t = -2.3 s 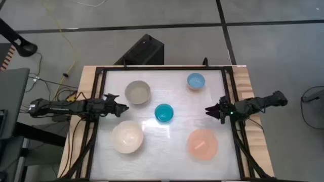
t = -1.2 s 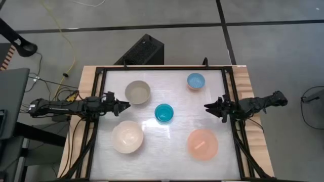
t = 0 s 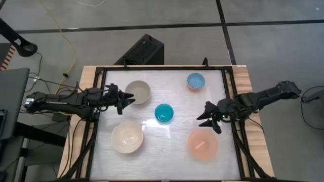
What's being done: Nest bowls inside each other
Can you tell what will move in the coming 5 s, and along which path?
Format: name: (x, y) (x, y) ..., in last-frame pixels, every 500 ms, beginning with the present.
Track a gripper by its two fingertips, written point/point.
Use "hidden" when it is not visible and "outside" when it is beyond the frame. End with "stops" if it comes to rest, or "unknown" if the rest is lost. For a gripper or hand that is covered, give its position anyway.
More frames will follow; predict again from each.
peach bowl: (202, 144) (202, 144) (202, 144) (199, 143) (185, 142) (164, 140) (143, 139) (130, 137) (132, 137) (135, 139) (136, 141)
cream bowl: (128, 137) (128, 137) (128, 137) (128, 137) (128, 137) (128, 137) (128, 137) (128, 137) (132, 137) (135, 140) (136, 142)
robot's left gripper: (134, 96)/(135, 100) (134, 96)/(135, 100) (134, 96)/(135, 100) (134, 95)/(135, 99) (134, 95)/(135, 99) (134, 92)/(135, 97) (128, 85)/(129, 89) (124, 83)/(125, 87) stops
robot's right gripper: (199, 126)/(198, 121) (202, 128)/(201, 122) (201, 133)/(201, 128) (198, 134)/(198, 134) (183, 127)/(183, 127) (162, 121)/(162, 121) (136, 126)/(136, 126) (125, 125)/(125, 125) (128, 122)/(128, 122) (129, 133)/(128, 128) (128, 130)/(126, 123)

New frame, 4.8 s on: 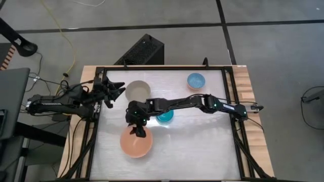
robot's left gripper: (125, 84)/(126, 88) (125, 85)/(126, 90) (123, 92)/(125, 95) (124, 99)/(127, 102) (128, 97)/(132, 99) (132, 101)/(135, 103) (127, 106)/(129, 110) (129, 101)/(131, 106) (132, 98)/(132, 104) (135, 100)/(135, 105) (138, 101)/(138, 101)
robot's right gripper: (130, 134)/(128, 128) (133, 131)/(131, 124) (138, 132)/(136, 125) (142, 128)/(140, 121) (161, 117)/(159, 109) (184, 117)/(185, 108) (196, 119)/(198, 110) (198, 125)/(201, 118) stops

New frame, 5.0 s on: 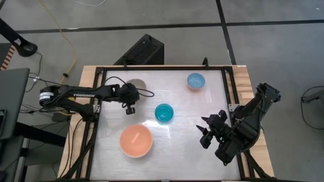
gray bowl: (135, 90) (139, 97) (134, 114) (134, 131) (136, 135) stops
robot's left gripper: (138, 101)/(138, 101) (140, 106)/(140, 106) (131, 123)/(131, 123) (129, 140)/(129, 140) (135, 147)/(135, 147) (136, 144)/(136, 146) (138, 136)/(139, 144) (144, 144)/(144, 151) (147, 115)/(149, 122) (142, 104)/(144, 110) (140, 102)/(143, 109)
robot's right gripper: (196, 125)/(201, 119) (198, 123)/(202, 116) (198, 121)/(203, 114) (198, 121)/(203, 115) (199, 122)/(203, 116) (199, 122)/(203, 116) (199, 122)/(203, 116) (199, 122)/(203, 116) (194, 120)/(198, 114) (187, 115)/(190, 109) (188, 98)/(191, 92)

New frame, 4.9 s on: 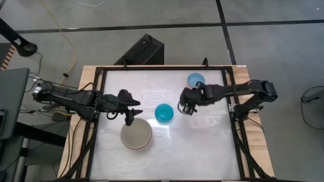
blue and orange bowl: (196, 81) hidden (196, 81) (196, 81) (196, 81) (196, 81) (196, 81) (197, 80) (191, 87) (180, 92) (168, 99)
robot's left gripper: (141, 104)/(143, 110) (140, 99)/(142, 106) (136, 93)/(139, 99) (136, 93)/(138, 99) (135, 92)/(138, 98) (135, 91)/(138, 97) (135, 90)/(138, 96) (135, 90)/(138, 95) (134, 89)/(138, 94) (133, 87)/(137, 92) (131, 77)/(136, 82)
robot's right gripper: (187, 100)/(190, 94) (190, 93)/(193, 87) (194, 90)/(195, 85) (197, 94)/(198, 89) (196, 88)/(198, 84) (195, 91)/(197, 87) (195, 91)/(195, 90) (193, 90)/(193, 90) (187, 95)/(187, 95) (177, 100)/(177, 100) (166, 109)/(166, 109)

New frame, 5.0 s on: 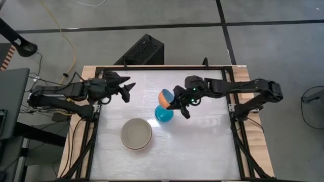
blue and orange bowl: (168, 99) (156, 110) (145, 121) (140, 126) (141, 130) stops
robot's left gripper: (131, 77)/(136, 82) (117, 69)/(122, 73) (116, 68)/(122, 72) (116, 68)/(122, 72) (117, 68)/(122, 72) (119, 71)/(124, 75) (121, 77)/(125, 81) (131, 87)/(133, 92) (131, 84)/(134, 90) (126, 80)/(129, 85) (125, 79)/(129, 84)
robot's right gripper: (166, 109)/(166, 109) (149, 126)/(149, 126) (137, 133)/(137, 133) (141, 137)/(141, 137) (144, 143)/(143, 142) (136, 141)/(135, 135) (141, 133)/(140, 127) (154, 127)/(153, 120) (165, 126)/(164, 119) (165, 125)/(165, 119) (167, 124)/(167, 123)

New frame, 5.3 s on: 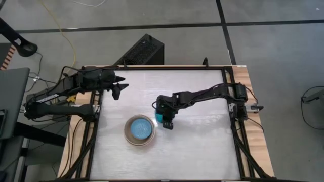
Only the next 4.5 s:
teal bowl: (164, 115) (164, 117) (164, 120) (165, 118) (167, 117) (166, 113) (157, 110) (149, 117) (143, 124) (141, 129)
robot's right gripper: (162, 123)/(162, 123) (159, 116)/(159, 116) (167, 126)/(167, 124) (168, 131)/(168, 125) (168, 127)/(168, 127) (164, 121)/(164, 121) (154, 116)/(154, 116) (149, 123)/(149, 123) (141, 138)/(141, 138) (143, 138)/(143, 138)

